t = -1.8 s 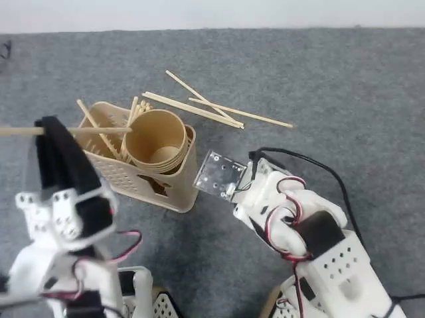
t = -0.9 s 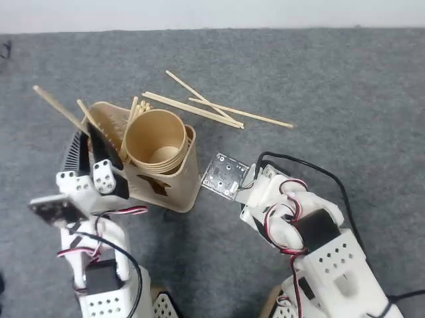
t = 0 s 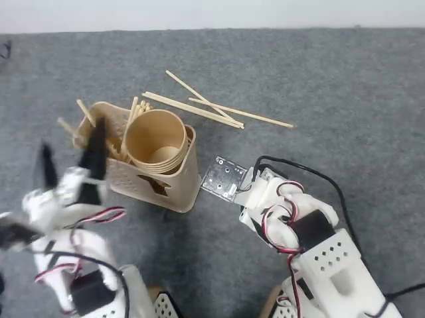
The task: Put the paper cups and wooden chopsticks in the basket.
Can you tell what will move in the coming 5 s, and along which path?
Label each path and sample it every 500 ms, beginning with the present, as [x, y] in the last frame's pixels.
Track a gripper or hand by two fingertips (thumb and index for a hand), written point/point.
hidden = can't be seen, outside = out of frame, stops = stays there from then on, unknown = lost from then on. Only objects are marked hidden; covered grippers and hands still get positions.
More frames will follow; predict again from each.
wooden chopstick: [98, 151] [104, 144] stops
wooden chopstick: [241, 113] [241, 113] [241, 113] [241, 113] [241, 113] [241, 113] [253, 77] [250, 54] [183, 73] [100, 102] [66, 120]
left gripper: [45, 142]/[102, 117] [5, 229]/[35, 181] [0, 229]/[41, 192] [3, 224]/[50, 197] [5, 225]/[54, 200] [5, 225]/[54, 200] [5, 225]/[54, 200] [6, 226]/[56, 201] [13, 216]/[55, 185] [20, 204]/[52, 164] [37, 185]/[64, 151]
right gripper: [263, 199]/[280, 172] [267, 185]/[290, 163] [271, 140]/[304, 122] [268, 123]/[290, 103] [266, 127]/[282, 109] [272, 123]/[276, 117] [278, 95]/[282, 90] [275, 81]/[279, 76] [224, 101]/[227, 96] [161, 129]/[164, 123] [135, 143]/[137, 137]

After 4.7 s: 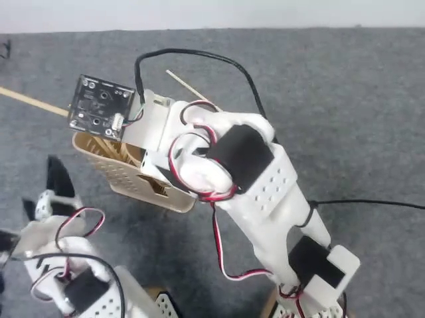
wooden chopstick: [66, 113] [66, 124] [66, 134] [66, 142] [65, 148] [63, 153] [63, 151] [61, 139] [57, 130] [75, 139] [108, 153]
left gripper: [23, 199]/[51, 156] [46, 175]/[72, 148] [70, 152]/[93, 140] [84, 138]/[103, 136] [85, 140]/[99, 137] [86, 141]/[94, 138] [77, 141]/[85, 136] [51, 132]/[61, 127] [40, 125]/[50, 120] [75, 135]/[83, 131] [75, 157]/[85, 150]
right gripper: [136, 140]/[138, 134] [135, 145]/[137, 139] [134, 150]/[135, 145] [132, 155]/[134, 149] [131, 159]/[133, 153] [130, 162]/[132, 156] [133, 166]/[135, 145] [189, 149]/[200, 122] [248, 133]/[268, 108] [261, 131]/[282, 108] [266, 122]/[291, 102]

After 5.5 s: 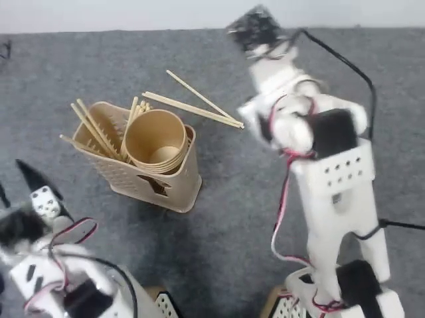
beige plastic basket: [138, 158] [138, 158] [138, 158] [167, 149] [234, 140] [270, 147] [274, 147] stops
stack of paper cups: [156, 142] [156, 142] [156, 142] [186, 137] [251, 132] [288, 138] [295, 139] [301, 140] stops
wooden chopstick: [104, 145] [104, 145] [104, 145] [138, 133] [205, 120] [232, 126] [239, 122] [244, 119] stops
wooden chopstick: [103, 156] [103, 156] [103, 156] [137, 141] [203, 124] [232, 129] [241, 124] [248, 119] stops
left gripper: [0, 172]/[17, 160] [45, 224]/[71, 216] [52, 223]/[77, 215] [52, 223]/[77, 215] [52, 223]/[77, 215] [56, 207]/[83, 198] [67, 168]/[99, 157] [84, 132]/[124, 123] [89, 130]/[135, 119] [115, 116]/[159, 104] [143, 106]/[180, 94]
right gripper: [260, 117]/[289, 98] [187, 125]/[210, 105] [167, 132]/[184, 117] [202, 121]/[208, 116] [270, 116]/[277, 111] [313, 122]/[324, 116] [331, 126]/[353, 119] [363, 134]/[394, 130] [362, 160]/[400, 167] [345, 163]/[388, 174] [342, 163]/[384, 174]

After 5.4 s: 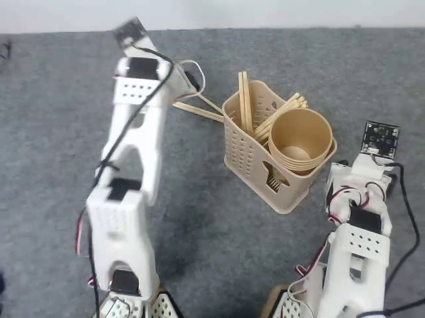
wooden chopstick: [205, 99] [205, 99] [205, 99] [205, 99] [205, 99] [204, 99] [204, 100] [204, 101] [202, 108] [198, 118] [199, 118]
wooden chopstick: [195, 109] [195, 109] [195, 109] [195, 109] [194, 109] [193, 111] [191, 117] [188, 125] stops
wooden chopstick: [191, 111] [191, 111] [191, 111] [191, 111] [191, 111] [190, 112] [187, 119] [184, 128] stops
left gripper: [163, 99]/[194, 88] [173, 107]/[203, 96] [176, 106]/[204, 96] [179, 105]/[205, 95] [178, 104]/[202, 99] [171, 104]/[194, 108] [167, 101]/[190, 109] [172, 98]/[196, 102] [170, 105]/[191, 120] [153, 102]/[171, 121] [149, 99]/[163, 118]
right gripper: [341, 163]/[384, 175] [333, 165]/[375, 174] [331, 164]/[373, 172] [329, 164]/[371, 170] stops
hand on the left: outside outside outside outside outside [136, 317]/[167, 316] outside [153, 317]/[189, 314] outside outside outside

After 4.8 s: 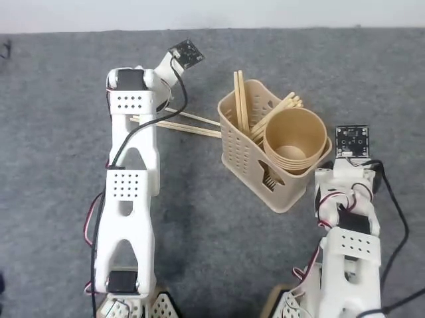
beige plastic basket: [273, 146] [273, 146] [273, 146] [272, 147] [272, 147] [272, 147] [270, 146] [214, 166] [178, 179] [166, 184] [166, 184]
stack of paper cups: [296, 138] [295, 138] [295, 139] [294, 140] [294, 140] [294, 140] [303, 148] [266, 146] [210, 158] [191, 162] [191, 162]
wooden chopstick: [240, 118] [240, 118] [240, 118] [239, 119] [238, 119] [238, 119] [236, 121] [187, 139] [144, 170] [129, 181] [129, 181]
wooden chopstick: [244, 118] [244, 118] [244, 118] [243, 119] [242, 119] [242, 119] [241, 121] [190, 140] [143, 181] [127, 195] [127, 195]
wooden chopstick: [183, 129] [183, 129] [181, 136] [180, 139] [180, 137] [180, 136] [165, 116] hidden [141, 118] hidden hidden
left gripper: [143, 96]/[160, 114] [160, 106]/[168, 126] [173, 114]/[177, 139] [180, 119]/[183, 141] [183, 127]/[185, 138] [184, 131]/[185, 137] [170, 112]/[171, 119] [161, 131]/[163, 137] [144, 119]/[146, 126] [114, 99]/[117, 104] [103, 65]/[109, 66]
right gripper: [327, 164]/[370, 168] [327, 164]/[369, 168] [327, 164]/[369, 168] [327, 164]/[369, 168] [327, 164]/[369, 168] [327, 164]/[369, 168] [328, 164]/[371, 168] [317, 164]/[361, 165] [310, 163]/[353, 162] [306, 163]/[349, 159] [306, 164]/[349, 159]

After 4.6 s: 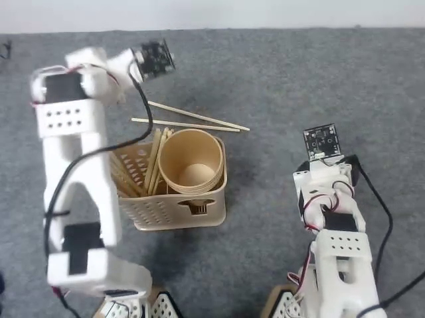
wooden chopstick: hidden hidden [98, 70] [131, 163] [138, 186] stops
left gripper: [106, 94]/[110, 98] [102, 58]/[108, 58] [102, 87]/[112, 85] [118, 127]/[155, 129] [106, 129]/[148, 130] [87, 121]/[130, 119] [41, 142]/[79, 131] [44, 187]/[74, 170] [53, 208]/[79, 190] [55, 209]/[81, 191] [55, 210]/[82, 192]
right gripper: [306, 164]/[349, 159] [306, 164]/[349, 159] [305, 166]/[348, 161] [305, 166]/[348, 161] [302, 162]/[343, 151] [297, 156]/[337, 140] [272, 149]/[296, 123] [250, 147]/[262, 111] [233, 146]/[237, 109] [227, 143]/[228, 112] [225, 139]/[226, 114]

